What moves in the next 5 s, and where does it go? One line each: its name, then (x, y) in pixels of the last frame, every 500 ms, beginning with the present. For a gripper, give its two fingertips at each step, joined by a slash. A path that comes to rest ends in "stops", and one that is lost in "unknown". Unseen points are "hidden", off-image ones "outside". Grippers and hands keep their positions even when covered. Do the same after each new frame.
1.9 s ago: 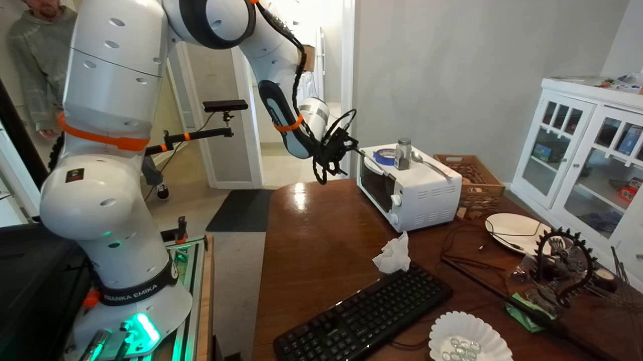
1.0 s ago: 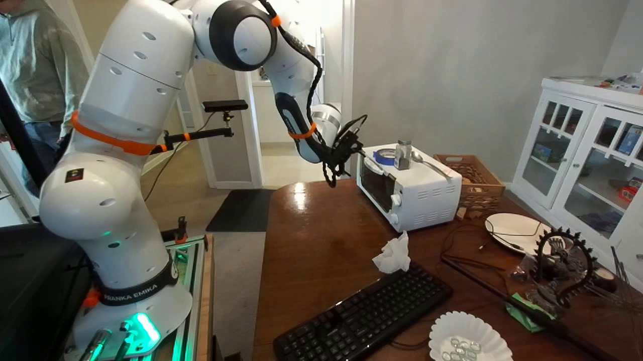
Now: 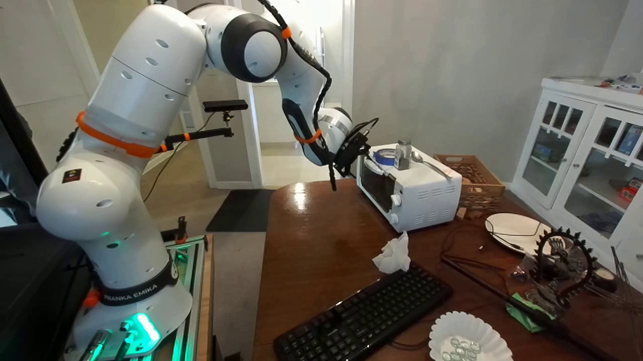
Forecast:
toaster oven glass door: (375, 183) (372, 184) (369, 185) (367, 187) (359, 197) (356, 204) stops
gripper: (369, 160)/(355, 176) (366, 161)/(351, 176) (357, 167)/(341, 181) (352, 170)/(335, 183) (334, 184)/(316, 194) (317, 211)/(297, 218) (320, 198)/(301, 205) (336, 170)/(318, 183) (335, 158)/(323, 176) (326, 159)/(321, 177) (326, 157)/(322, 175)

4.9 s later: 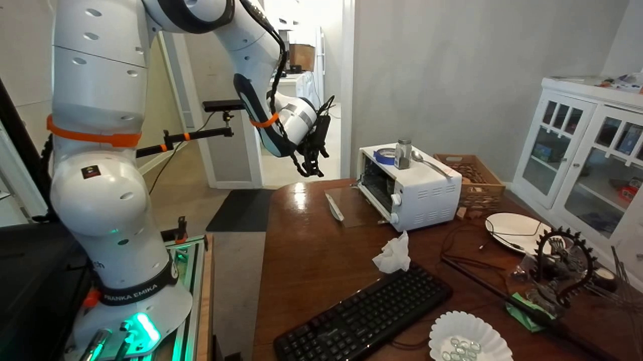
gripper: (326, 158)/(322, 175) (329, 162)/(328, 179) (340, 169)/(345, 181) (341, 170)/(344, 183) (343, 181)/(343, 197) (347, 178)/(349, 193) (354, 173)/(356, 188) (356, 169)/(360, 183) (364, 175)/(368, 188) (372, 180)/(376, 193) (382, 180)/(386, 193)

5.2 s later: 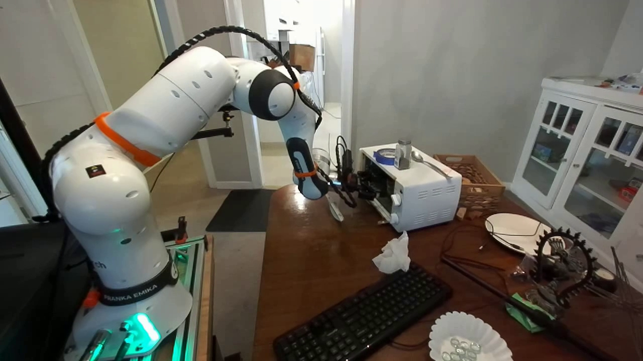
small clear cup: hidden hidden hidden hidden hidden hidden (379, 187) (366, 206) (354, 208) stops
gripper: (382, 180)/(385, 193) (381, 179)/(385, 192) (388, 175)/(391, 188) (391, 177)/(394, 187) (393, 180)/(395, 187) (390, 175)/(392, 182) (378, 176)/(381, 182) (375, 178)/(376, 184) (365, 193)/(365, 199) (357, 186)/(358, 198) (355, 175)/(355, 192)

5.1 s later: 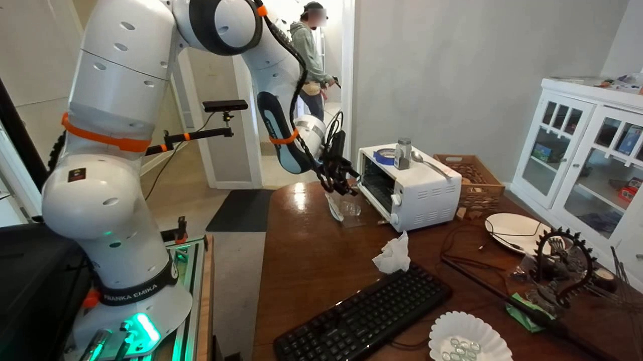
small clear cup: (352, 208) (352, 208) (352, 208) (352, 208) (352, 208) (352, 208) (352, 209) (353, 210) (356, 209) (361, 209) (366, 226)
gripper: (357, 176)/(357, 193) (356, 187)/(355, 202) (347, 184)/(351, 197) (343, 187)/(351, 198) (342, 196)/(347, 207) (340, 197)/(343, 209) (345, 201)/(346, 212) (346, 210)/(346, 217) (350, 206)/(350, 214) (355, 206)/(351, 214) (364, 222)/(355, 229)

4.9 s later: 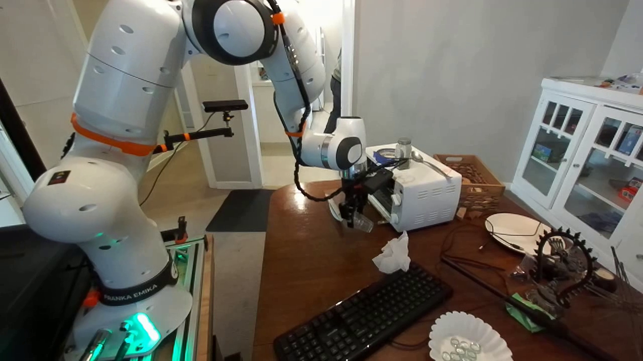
small clear cup: (363, 224) (376, 231) (385, 231) (395, 230) (407, 209) (419, 183) (424, 166) (421, 162) (417, 158) (415, 154) (410, 156)
gripper: (360, 219)/(352, 227) (377, 226)/(364, 233) (390, 227)/(374, 231) (402, 224)/(384, 226) (431, 217)/(412, 218) (435, 171)/(419, 174) (433, 162)/(418, 163) (433, 163)/(418, 163) (423, 143)/(410, 141) (424, 143)/(410, 140) (412, 149)/(399, 145)

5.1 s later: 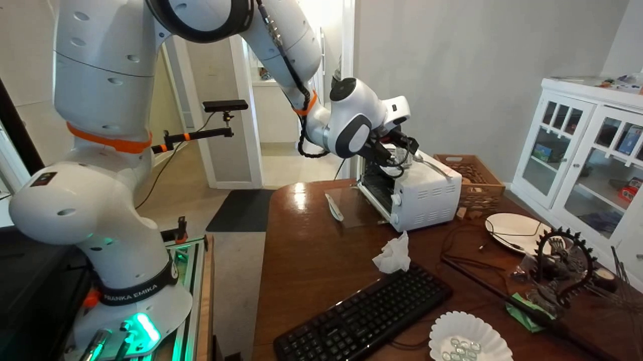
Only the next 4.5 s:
small clear cup: (409, 156) (418, 165) (419, 165) (416, 167) (417, 166) (419, 165) (417, 162) stops
gripper: (413, 151)/(399, 146) (430, 163)/(416, 155) (429, 161)/(415, 152) (425, 164)/(412, 154) (423, 167)/(411, 157) (431, 155)/(419, 146) (429, 151)/(417, 142) (431, 152)/(419, 144) stops

